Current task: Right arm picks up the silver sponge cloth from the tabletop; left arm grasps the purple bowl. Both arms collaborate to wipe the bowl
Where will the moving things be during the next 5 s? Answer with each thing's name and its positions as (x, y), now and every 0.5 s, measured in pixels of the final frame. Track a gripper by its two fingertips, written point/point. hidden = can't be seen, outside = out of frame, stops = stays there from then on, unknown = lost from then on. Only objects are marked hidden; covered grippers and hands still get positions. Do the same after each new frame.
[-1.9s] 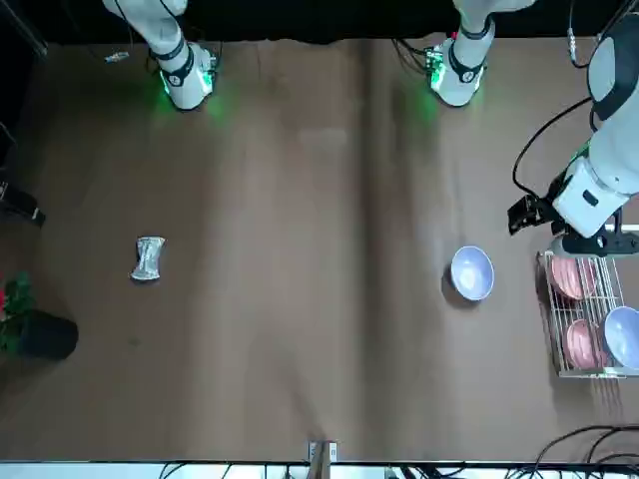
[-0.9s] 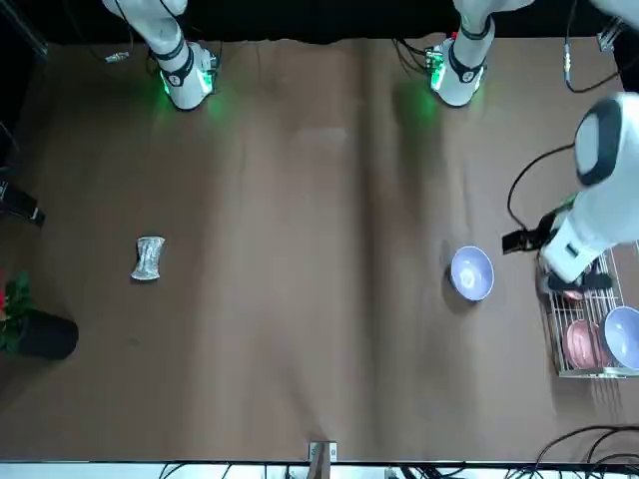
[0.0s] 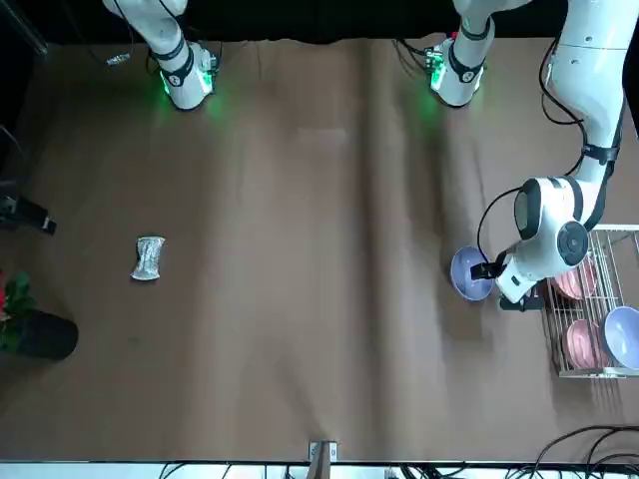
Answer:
purple bowl: (472, 273) (472, 273) (460, 274) (433, 275) (395, 270) (325, 245) (296, 253) (291, 256) (291, 258) (292, 258) (297, 253)
silver sponge cloth: (148, 258) (148, 258) (148, 258) (148, 258) (148, 258) (148, 258) (149, 257) (149, 261) (174, 274) (203, 276) (250, 270)
left gripper: (52, 234)/(55, 225) (107, 257)/(109, 249) (144, 269)/(145, 263) (151, 267)/(152, 260) (155, 264)/(156, 258) (153, 262)/(154, 257) (149, 261)/(149, 256) (148, 265)/(148, 261) (177, 277)/(177, 273) (203, 279)/(204, 274) (251, 271)/(252, 266)
right gripper: (472, 277)/(471, 268) (480, 275)/(479, 268) (474, 273)/(474, 267) (448, 271)/(448, 265) (409, 263)/(409, 257) (336, 238)/(336, 233) (304, 246)/(303, 240) (299, 248)/(298, 243) (299, 250)/(298, 245) (300, 250)/(299, 245) (304, 248)/(303, 243)

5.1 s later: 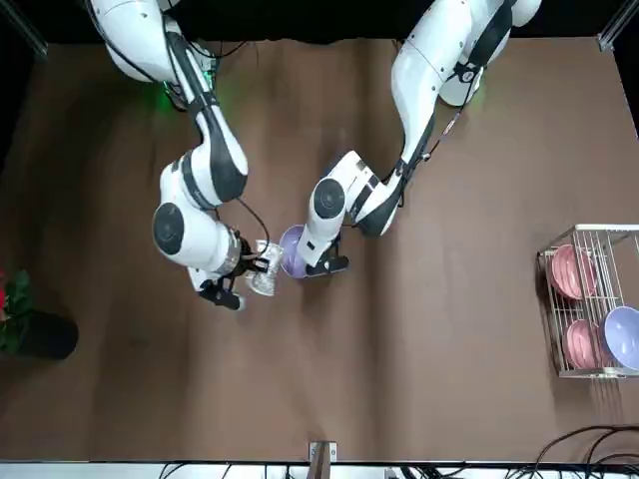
silver sponge cloth: (265, 267) (281, 262) (286, 257) (291, 251) (294, 248) (295, 252) (297, 256) (297, 255) (297, 253) (295, 257) (293, 260)
left gripper: (267, 267)/(268, 262) (282, 266)/(283, 261) (287, 260)/(287, 255) (291, 254)/(291, 249) (295, 250)/(295, 245) (295, 256)/(295, 251) (296, 260)/(296, 255) (297, 256)/(297, 251) (298, 251)/(298, 246) (295, 261)/(295, 256) (293, 267)/(293, 262)

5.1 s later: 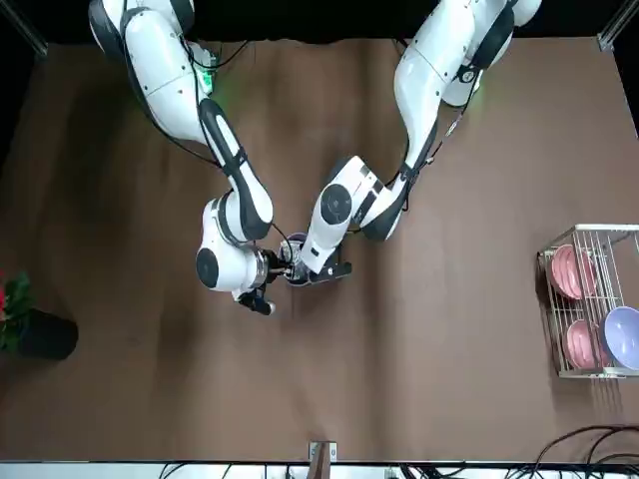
purple bowl: (301, 259) (301, 259) (301, 259) (296, 262) (334, 293) (389, 327) (459, 344) (475, 338) (473, 334) stops
silver sponge cloth: (293, 260) (295, 259) (294, 259) (271, 254) (207, 264) (148, 274) (148, 266) (154, 267) stops
left gripper: (293, 268)/(293, 263) (294, 264)/(294, 259) (292, 267)/(292, 262) (267, 260)/(267, 255) (203, 270)/(202, 265) (143, 280)/(143, 275) (145, 272)/(144, 267) (155, 277)/(154, 270) (137, 288)/(138, 278) (81, 245)/(83, 237) (44, 204)/(46, 195)
right gripper: (308, 253)/(307, 249) (308, 253)/(307, 248) (308, 253)/(307, 249) (303, 254)/(302, 249) (343, 284)/(342, 279) (400, 318)/(399, 312) (470, 331)/(469, 325) (486, 325)/(484, 319) (483, 322)/(481, 316) (480, 328)/(479, 309) (487, 335)/(489, 304)

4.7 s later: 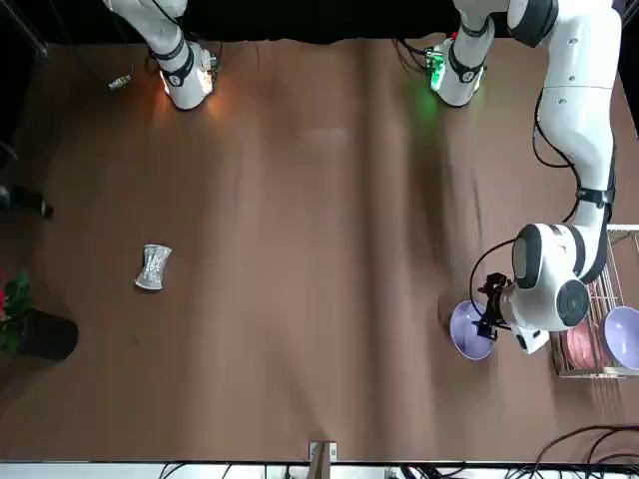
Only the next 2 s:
left gripper: (50, 217)/(52, 209) (40, 194)/(42, 185) (53, 182)/(56, 173) (56, 190)/(59, 181) (58, 195)/(61, 186)
right gripper: (479, 332)/(478, 304) (494, 336)/(498, 304) (516, 320)/(507, 310) (509, 299)/(504, 283) (504, 286)/(502, 266)

